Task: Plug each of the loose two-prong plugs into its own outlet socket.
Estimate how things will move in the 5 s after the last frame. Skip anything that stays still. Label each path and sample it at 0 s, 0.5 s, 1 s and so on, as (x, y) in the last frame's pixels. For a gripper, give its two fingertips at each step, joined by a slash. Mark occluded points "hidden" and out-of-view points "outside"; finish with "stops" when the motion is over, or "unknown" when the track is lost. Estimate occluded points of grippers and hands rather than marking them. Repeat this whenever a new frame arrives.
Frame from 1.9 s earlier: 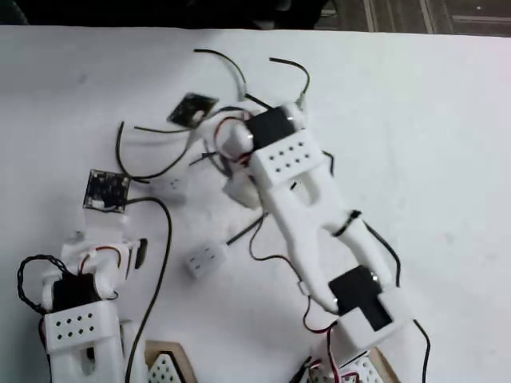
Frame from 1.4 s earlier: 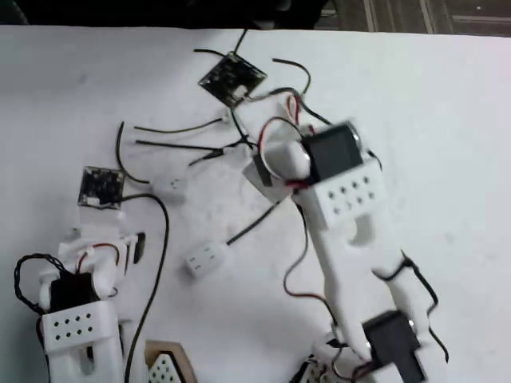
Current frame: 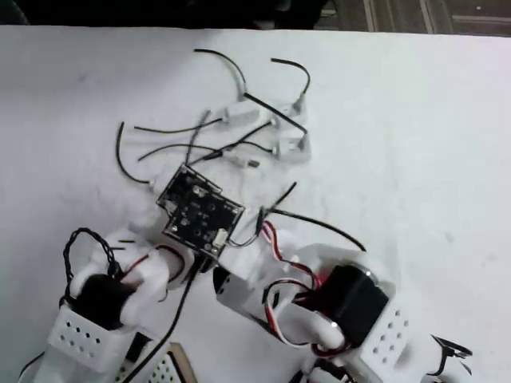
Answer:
white two-prong plug with black cord: hidden hidden hidden hidden hidden (240, 247) (212, 244) (196, 251) (197, 250) (198, 247) (197, 244)
left gripper: (179, 270)/(190, 273) (177, 270)/(188, 273) (177, 270)/(188, 273) (175, 268)/(186, 271) (143, 253)/(155, 253) (112, 237)/(124, 234) (101, 241)/(113, 238) stops
right gripper: (218, 274)/(229, 263) (212, 278)/(224, 266) (212, 278)/(224, 266) (208, 274)/(221, 265) (219, 265)/(233, 257) (229, 256)/(244, 248) (203, 248)/(221, 239) (186, 255)/(205, 245) (189, 255)/(207, 246) (190, 251)/(207, 242) (188, 248)/(206, 239)

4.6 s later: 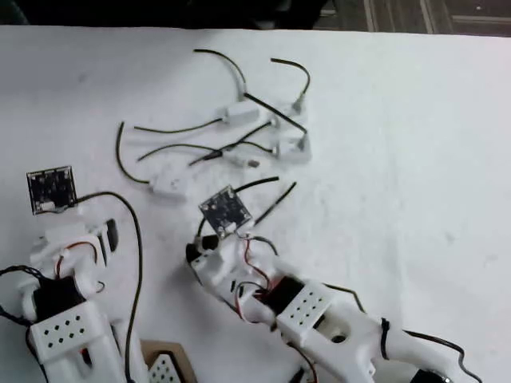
white two-prong plug with black cord: (198, 247) (196, 243) (199, 246) (198, 251) (194, 256) hidden hidden hidden hidden hidden (287, 183)
right gripper: (190, 250)/(208, 241) (188, 247)/(205, 239) (190, 250)/(207, 242) (189, 255)/(206, 247) (189, 262)/(204, 254) (198, 270)/(208, 258) (202, 275)/(209, 261) (201, 276)/(208, 262) (212, 260)/(220, 247) (253, 215)/(264, 206) (281, 191)/(296, 185)

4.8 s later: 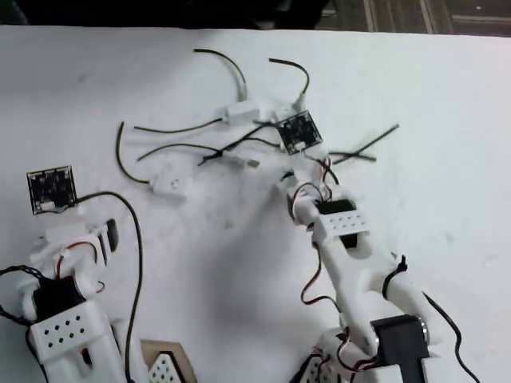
white outlet socket with black cord: (169, 187) (169, 187) (169, 187) (169, 187) (169, 187) (169, 187) (169, 187) hidden hidden (196, 232) (203, 230)
left gripper: (101, 241)/(113, 238) (102, 238)/(114, 235) (108, 236)/(120, 235) (126, 216)/(137, 219) (146, 189)/(157, 193) (158, 193)/(172, 198) (162, 194)/(178, 199) (157, 196)/(175, 202) (164, 224)/(183, 233) (168, 241)/(180, 248) (171, 247)/(182, 256)
right gripper: (282, 187)/(296, 181) (279, 197)/(295, 192) (279, 213)/(295, 208) (281, 230)/(296, 224) stops

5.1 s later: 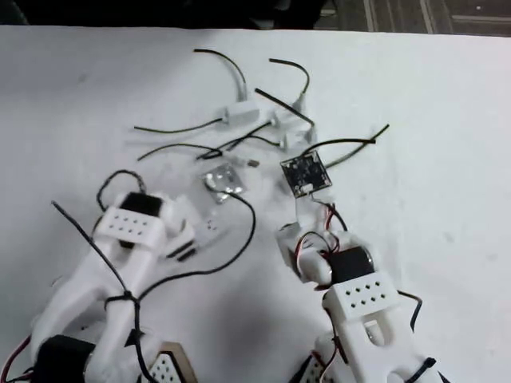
left gripper: (172, 248)/(184, 258) (190, 251)/(201, 259) (196, 242)/(208, 250) (184, 230)/(197, 238) (158, 215)/(170, 222) (139, 195)/(153, 200) (125, 195)/(150, 201) (112, 196)/(148, 203) (111, 192)/(145, 198) (127, 199)/(156, 206) (151, 207)/(176, 216)

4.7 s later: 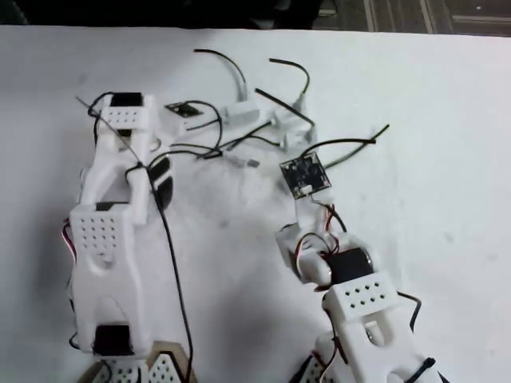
white outlet socket with black cord: hidden hidden (189, 223) (205, 235) stops
left gripper: (137, 203)/(163, 211) (160, 210)/(184, 220) (175, 216)/(202, 230) (161, 198)/(187, 209) (157, 217)/(182, 227) (134, 247)/(145, 252) (131, 252)/(141, 256) (126, 254)/(137, 256) stops
right gripper: (283, 231)/(297, 226) (283, 231)/(297, 226) (283, 231)/(297, 226) (283, 231)/(298, 225) (287, 229)/(302, 223) (271, 222)/(284, 214) (241, 181)/(258, 171) (228, 172)/(245, 160) (235, 160)/(248, 150) (247, 162)/(258, 154) (268, 206)/(279, 198)

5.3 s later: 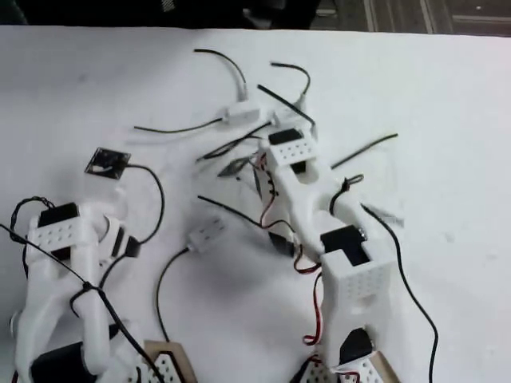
white two-prong plug with black cord: hidden hidden hidden hidden hidden (220, 207) (217, 207) (214, 208) (214, 209) (218, 212) (219, 219)
right gripper: (283, 253)/(294, 243) (280, 257)/(292, 248) (279, 260)/(291, 251) (277, 255)/(289, 246) (255, 226)/(268, 218) (221, 221)/(236, 213) (208, 213)/(225, 205) (205, 211)/(222, 204) (205, 213)/(222, 205) (209, 216)/(226, 208) (211, 223)/(228, 215)

